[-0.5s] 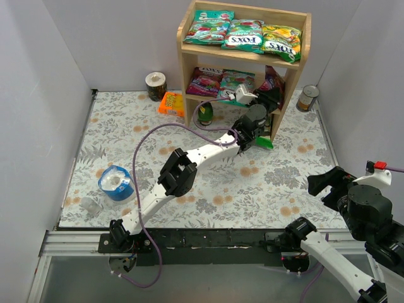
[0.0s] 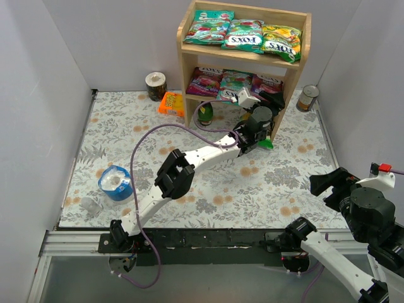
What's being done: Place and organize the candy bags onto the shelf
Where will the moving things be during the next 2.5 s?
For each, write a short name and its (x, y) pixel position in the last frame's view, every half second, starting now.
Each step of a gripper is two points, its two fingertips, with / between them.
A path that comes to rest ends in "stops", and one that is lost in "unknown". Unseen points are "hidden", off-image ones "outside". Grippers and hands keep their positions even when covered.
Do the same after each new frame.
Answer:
robot's left gripper: (270, 100)/(280, 93) (265, 109)/(279, 100) (243, 129)/(261, 122) (173, 137)/(197, 130) (142, 143)/(166, 134) (137, 143)/(161, 134)
robot's right gripper: (312, 176)/(332, 187) (311, 176)/(331, 187) (308, 174)/(329, 187) (290, 160)/(311, 173) (271, 150)/(291, 161) (269, 148)/(290, 158)

